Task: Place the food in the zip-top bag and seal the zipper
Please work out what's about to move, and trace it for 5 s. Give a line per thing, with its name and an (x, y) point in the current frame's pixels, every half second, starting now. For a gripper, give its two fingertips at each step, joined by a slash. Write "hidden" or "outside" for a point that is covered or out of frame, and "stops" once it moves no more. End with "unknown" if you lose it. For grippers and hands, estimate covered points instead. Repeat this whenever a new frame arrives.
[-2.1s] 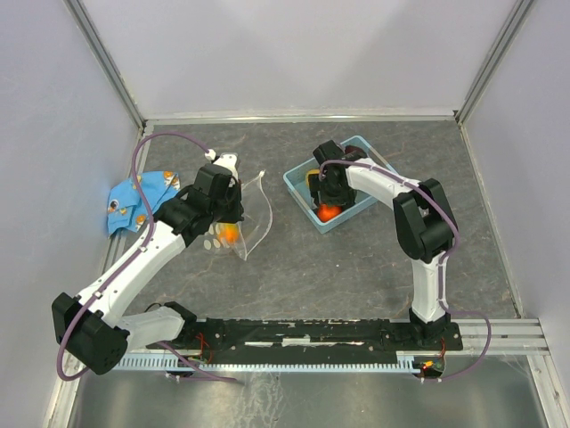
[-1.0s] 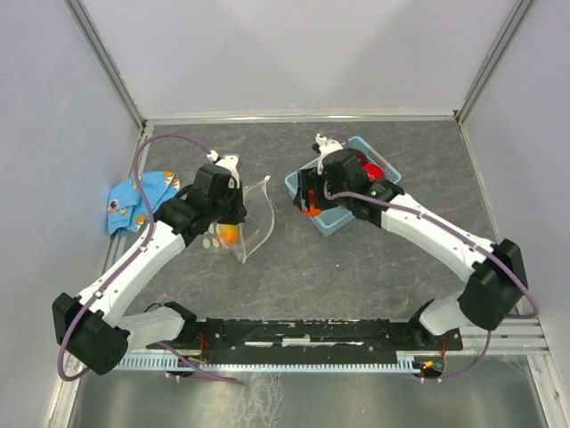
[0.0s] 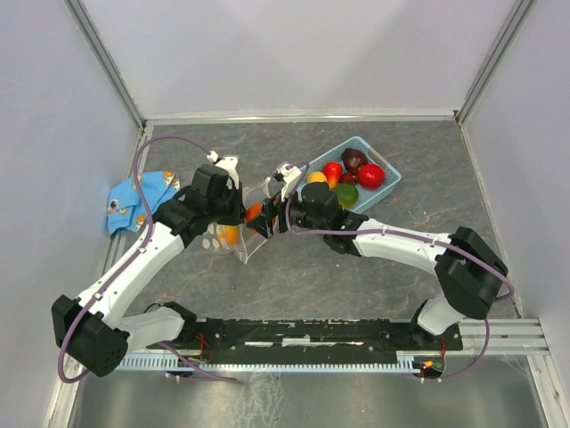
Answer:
clear zip-top bag: (242, 221) (244, 223) (245, 222) (249, 217) (254, 212) (256, 210) (256, 216) (259, 215) (254, 216) (249, 214) (247, 214)
round orange fruit: (257, 215) (263, 223) (245, 227) (251, 220) (256, 213) (259, 210) (257, 217) (266, 214) (254, 216) (248, 217) (245, 217)
orange toy fruit with green top: (228, 234) (230, 238) (226, 239) (231, 235) (237, 232) (240, 231) (237, 239) (257, 243) (247, 246) (242, 248) (241, 249)
robot's left gripper: (247, 214)/(247, 214) (251, 215)/(251, 215) (251, 213)/(251, 213) (250, 212)/(250, 212) (246, 208)/(246, 208) (241, 193)/(241, 193) (246, 198)/(246, 198) (239, 199)/(239, 199) (234, 198)/(234, 198) (229, 203)/(229, 203) (224, 202)/(224, 202)
robot's right gripper: (249, 223)/(265, 209) (251, 221)/(272, 206) (256, 217)/(279, 202) (275, 214)/(296, 207) (278, 210)/(280, 210) (279, 195)/(280, 195) (285, 218)/(288, 217) (286, 195)/(286, 195) (286, 205)/(290, 204) (284, 207)/(305, 195) (326, 191)/(355, 181)

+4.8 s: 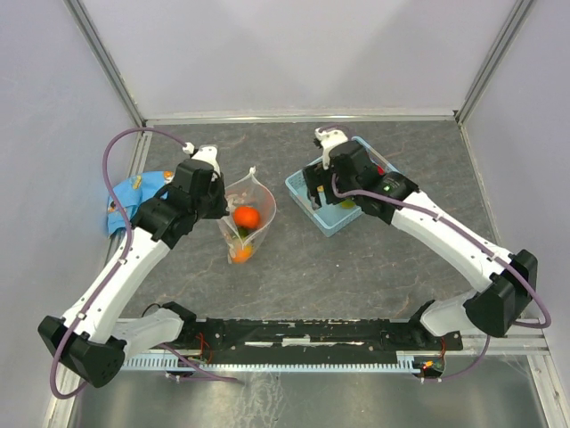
green-yellow mango: (346, 196) (346, 196) (349, 197) (352, 199) (356, 192) (349, 189) (307, 191) (265, 196) (248, 207) (247, 217) (247, 224)
robot's right gripper: (310, 194)/(336, 183) (331, 193)/(358, 184) (336, 198)/(362, 192) (341, 198)/(363, 195) (342, 189)/(366, 188) (334, 185)/(359, 182) (295, 193)/(317, 182) (244, 212)/(260, 195) (233, 212)/(251, 196) (238, 211)/(259, 198) (234, 225)/(258, 210)

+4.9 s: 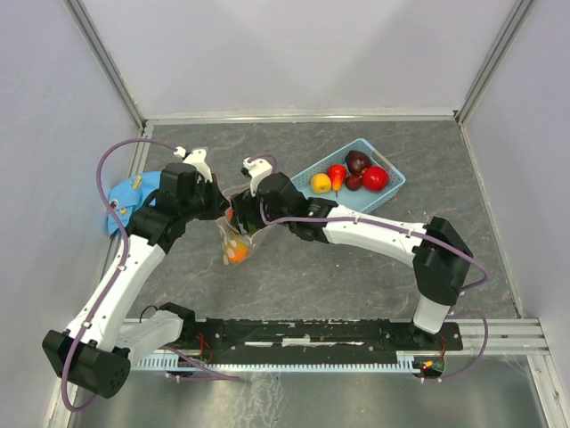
red apple: (375, 178) (375, 178) (375, 178) hidden hidden (375, 180) (375, 180) (375, 179) (362, 178) (330, 183) (287, 191)
robot's right gripper: (233, 221)/(256, 207) (237, 224)/(261, 206) (273, 206)/(301, 187) (337, 190)/(368, 179) (358, 184)/(388, 179) (363, 180)/(389, 178) (363, 179)/(388, 178) (364, 180)/(389, 179) (353, 180)/(378, 178) (318, 189)/(343, 183) (273, 203)/(294, 193)

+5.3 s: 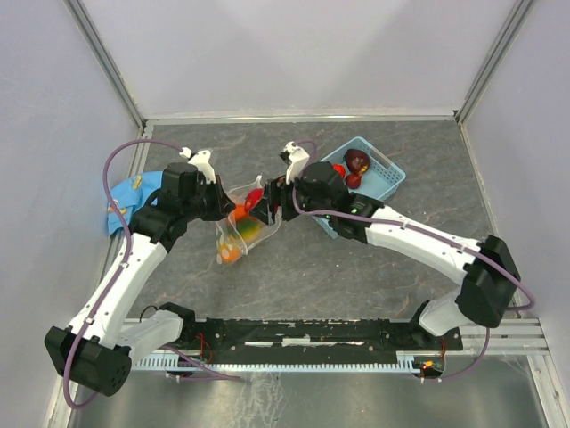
red apple: (257, 202) (250, 207) (245, 214) (231, 216) stops
round yellow fruit: hidden (320, 184) (320, 184) (320, 184) hidden (320, 184) hidden hidden hidden hidden (268, 199)
robot's right gripper: (251, 212)/(271, 201) (241, 212)/(263, 205) (235, 206)/(260, 204) (239, 205)/(264, 200) (277, 198)/(303, 188) (315, 187)/(341, 180) (310, 190)/(331, 181) (309, 191)/(328, 183) (314, 195)/(333, 187) (301, 195)/(321, 185) (271, 204)/(290, 191)

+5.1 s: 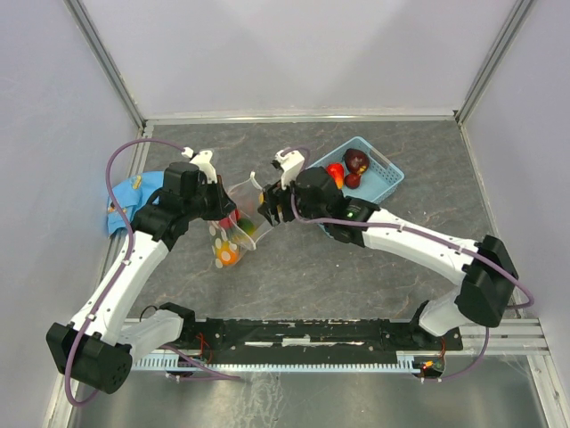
clear zip-top bag: (243, 220) (243, 222) (239, 225) (239, 225) (242, 223) (256, 212) (265, 208) (263, 212) (261, 211) stops
orange toy fruit with green top: (227, 251) (226, 251) (218, 251) (216, 251) (221, 250) (253, 248) (271, 242) (269, 248) (267, 249) stops
green-yellow mango: (245, 229) (245, 229) (241, 232) (241, 233) (245, 231) (270, 223) (285, 216) (283, 221) (281, 222) stops
red apple: (228, 217) (227, 217) (226, 217) (229, 217) (232, 215) (249, 208) (259, 204) (257, 212) (254, 213) stops
round yellow fruit: (268, 199) (251, 211) (234, 236) (230, 242) (233, 241) (255, 237) (269, 230) (266, 234) (264, 235) stops
robot's left gripper: (235, 206)/(235, 206) (235, 206)/(235, 206) (235, 206)/(235, 206) (235, 205)/(235, 205) (235, 205)/(235, 205) (235, 201)/(235, 201) (242, 195)/(242, 195) (241, 200)/(241, 200) (240, 202)/(240, 202) stops
robot's right gripper: (260, 208)/(279, 195) (241, 224)/(257, 211) (233, 240)/(250, 224) (251, 218)/(271, 202) (266, 219)/(282, 210) (275, 195)/(275, 195) (290, 183)/(290, 183) (275, 195)/(285, 188) (302, 180)/(323, 169) (321, 179)/(347, 169) (326, 178)/(349, 172)

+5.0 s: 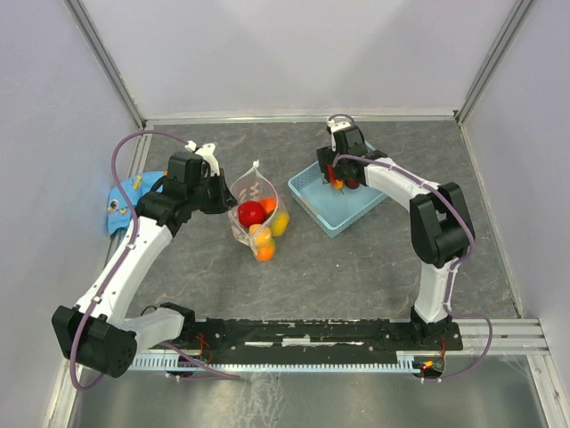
clear zip-top bag: (257, 210) (257, 210) (257, 210) (258, 210) (259, 210) (259, 211) (260, 213) (262, 216) (263, 218) (262, 214) (269, 214)
red-yellow pear: (334, 175) (335, 176) (331, 169) (318, 166) (291, 169) (254, 181) (247, 192) (258, 198) (266, 206) (274, 208) (279, 210)
robot's right gripper: (326, 177)/(349, 170) (324, 181)/(341, 177) (328, 181)/(344, 177) (312, 173)/(329, 168) (280, 179)/(298, 172) (242, 191)/(258, 180) (241, 202)/(257, 193) (254, 205)/(272, 195) (253, 203)/(275, 192) (263, 197)/(288, 181) (309, 178)/(338, 164)

